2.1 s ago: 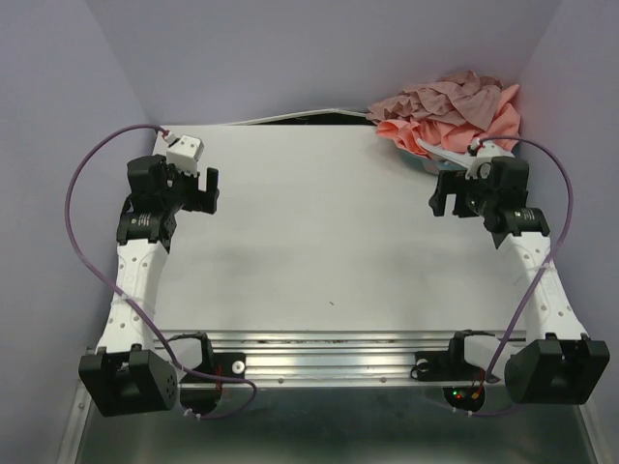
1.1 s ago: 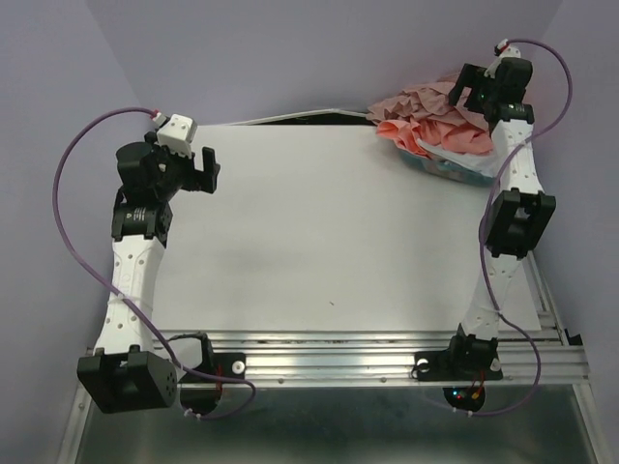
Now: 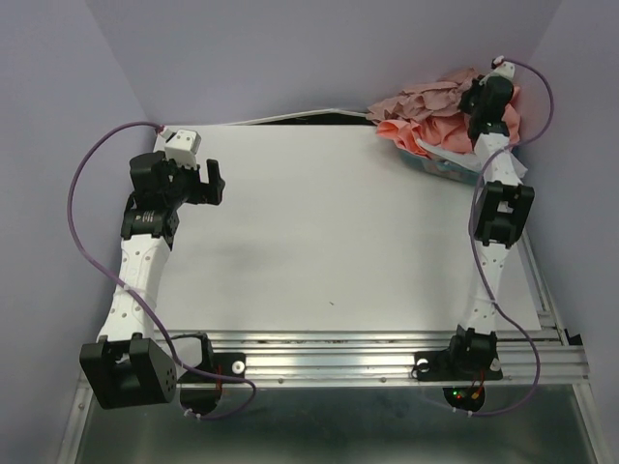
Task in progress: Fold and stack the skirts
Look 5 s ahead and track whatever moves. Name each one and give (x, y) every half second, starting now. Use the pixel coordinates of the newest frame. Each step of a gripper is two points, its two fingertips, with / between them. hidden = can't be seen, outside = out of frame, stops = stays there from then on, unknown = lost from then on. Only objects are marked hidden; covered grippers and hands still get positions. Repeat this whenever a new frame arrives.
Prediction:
dusty pink ruffled skirt: (441, 99) (453, 75) (426, 92) (352, 163) (284, 230) (277, 228) stops
robot's left gripper: (192, 175)/(224, 181) (192, 173)/(224, 178) (189, 171)/(221, 173) (175, 167)/(206, 168) (190, 176)/(213, 181) (170, 156)/(195, 160) (299, 192)/(311, 214) (346, 225)/(355, 238) (345, 221)/(354, 232) (337, 218)/(350, 230) (351, 229)/(351, 230)
robot's right gripper: (468, 92)/(468, 92) outside outside (340, 113)/(340, 113) (286, 189)/(286, 189) (227, 215)/(246, 205) (394, 130)/(414, 138) (395, 172)/(417, 177) (399, 171)/(422, 177) (400, 176)/(423, 182) (402, 176)/(425, 182)

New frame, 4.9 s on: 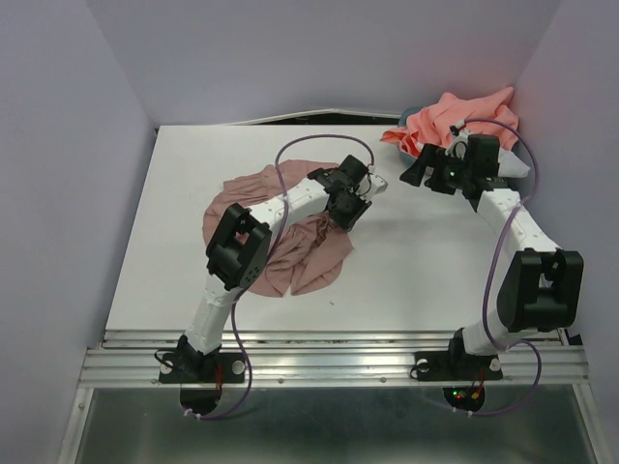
dusty pink ruffled skirt: (279, 229) (277, 229) (276, 229) (273, 230) (273, 230) (288, 216) (295, 232) (287, 252) (281, 253) stops
robot's left gripper: (348, 227)/(351, 230) (331, 199)/(331, 199) (248, 210)/(248, 210) (239, 230)/(239, 230) (238, 229)/(238, 229) (254, 218)/(254, 218) (236, 211)/(253, 212) (203, 206)/(219, 205) (230, 202)/(240, 216) (251, 201)/(253, 220) (253, 199)/(254, 221)
robot's right gripper: (401, 176)/(424, 182) (400, 177)/(421, 182) (385, 190)/(397, 195) (329, 201)/(338, 202) (291, 218)/(296, 219) (321, 179)/(321, 179) (273, 187)/(273, 187) (255, 240)/(267, 231) (310, 216)/(318, 197) (329, 268)/(334, 257) (322, 264)/(329, 249)

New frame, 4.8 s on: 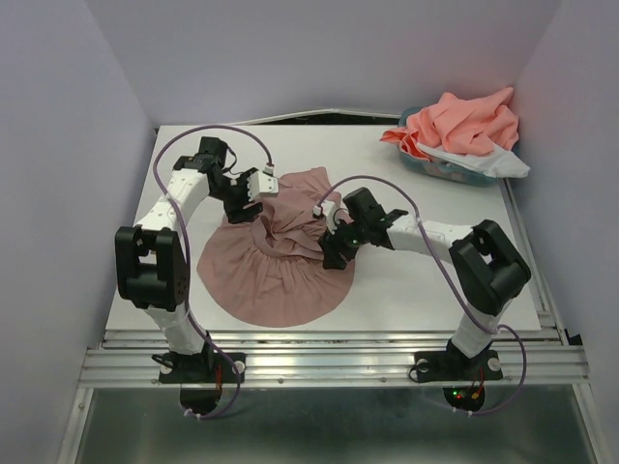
dusty pink ruffled skirt: (279, 253) (279, 253) (280, 251) (288, 234) (298, 230) (309, 229) (298, 157) (298, 196) (300, 221) (298, 221) (296, 214)
robot's left gripper: (253, 199)/(255, 220) (257, 206)/(257, 226) (261, 222)/(261, 225) (241, 195)/(241, 195) (255, 246)/(255, 246) (268, 210)/(268, 210) (254, 117)/(254, 117) (265, 250)/(265, 250) (263, 253)/(265, 274) (284, 264)/(283, 274) (279, 262)/(279, 262)
robot's right gripper: (322, 267)/(330, 252) (320, 256)/(322, 252) (324, 250)/(324, 250) (346, 212)/(346, 212) (347, 241)/(347, 241) (361, 182)/(361, 182) (355, 115)/(355, 115) (363, 231)/(363, 231) (366, 242)/(366, 242) (368, 244)/(368, 244) (368, 231)/(368, 231)

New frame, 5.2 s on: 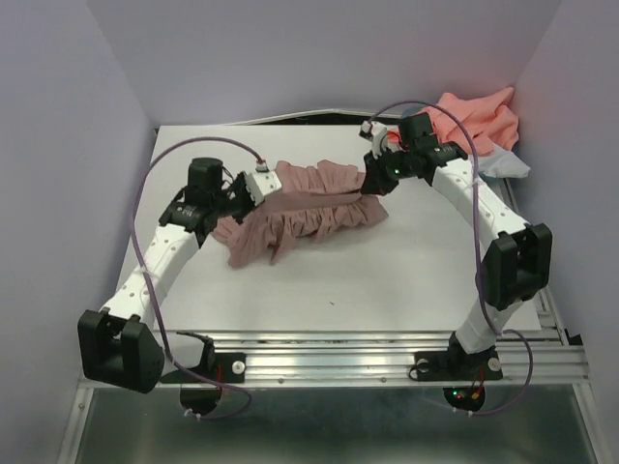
dusty pink ruffled skirt: (295, 208) (299, 152) (298, 123) (305, 147) (311, 172) (314, 184) (315, 180) (315, 162) (311, 166) stops
robot's left gripper: (263, 200)/(263, 200) (257, 107)/(257, 107) (242, 58)/(242, 58) (256, 205)/(256, 205) (245, 194)/(245, 194) (288, 220)/(291, 239) (291, 220)/(291, 220) (265, 137)/(265, 137) (273, 196)/(276, 204) (276, 190)/(279, 205) (281, 197)/(283, 211)
robot's right gripper: (361, 191)/(361, 191) (352, 99)/(352, 99) (362, 46)/(362, 46) (354, 193)/(354, 193) (360, 173)/(360, 173) (366, 210)/(366, 210) (367, 211)/(367, 211) (352, 127)/(352, 127) (356, 178)/(356, 178) (356, 187)/(356, 187) (356, 186)/(356, 186)

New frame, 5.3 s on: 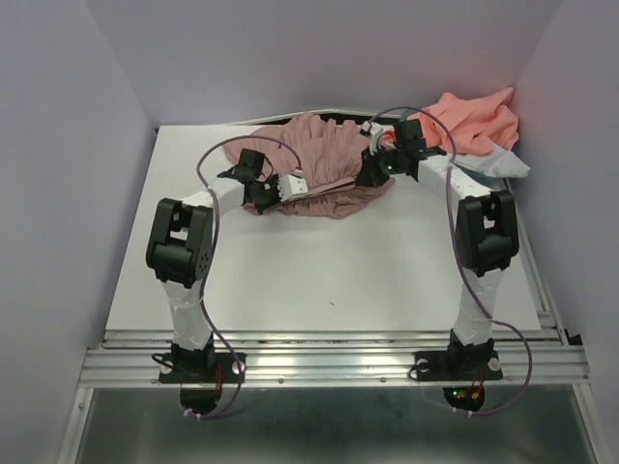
dusty pink ruffled skirt: (311, 167) (313, 169) (314, 209) (325, 226) (333, 233) (328, 234) (312, 240) (301, 244) stops
robot's left gripper: (277, 204)/(277, 205) (265, 183)/(265, 183) (291, 266)/(291, 266) (349, 268)/(347, 285) (295, 191)/(300, 203) (282, 220)/(288, 228) (274, 242)/(277, 251) (263, 228)/(268, 250) (247, 276)/(247, 297) (245, 279)/(245, 301) (243, 284)/(243, 306)
robot's right gripper: (355, 182)/(355, 182) (355, 169)/(355, 169) (380, 249)/(380, 249) (403, 231)/(416, 213) (402, 179)/(423, 162) (365, 196)/(386, 189) (325, 193)/(336, 185) (338, 194)/(351, 171) (351, 294)/(347, 264) (337, 281)/(332, 266) (332, 273)/(332, 273)

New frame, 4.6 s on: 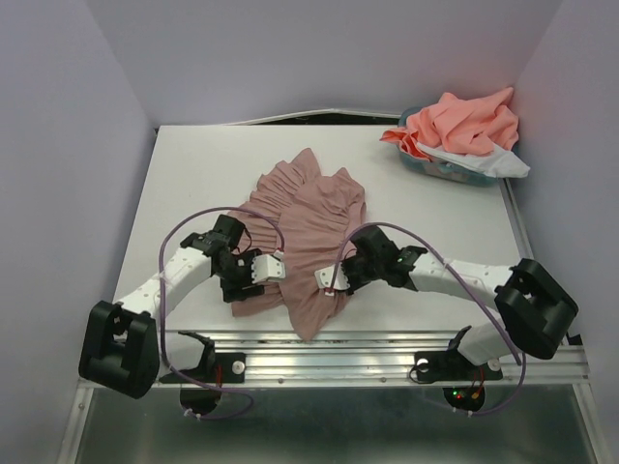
dusty pink ruffled skirt: (301, 244) (301, 242) (299, 238) (292, 236) (294, 219) (303, 208) (306, 210) (306, 220) stops
robot's left gripper: (244, 277)/(245, 299) (243, 285)/(242, 307) (237, 293)/(237, 293) (229, 239)/(229, 239) (245, 160)/(245, 160) (294, 142)/(294, 142) (284, 136)/(300, 152) (262, 164)/(280, 180) (278, 225)/(289, 247) (318, 264)/(322, 287) (321, 262)/(326, 279)
robot's right gripper: (337, 278)/(335, 273) (332, 273)/(332, 273) (333, 270)/(333, 270) (334, 262)/(334, 262) (344, 222)/(344, 222) (348, 227)/(348, 227) (350, 234)/(350, 234) (342, 254)/(345, 256) (347, 231)/(358, 233) (323, 201)/(330, 200) (314, 224)/(316, 223)

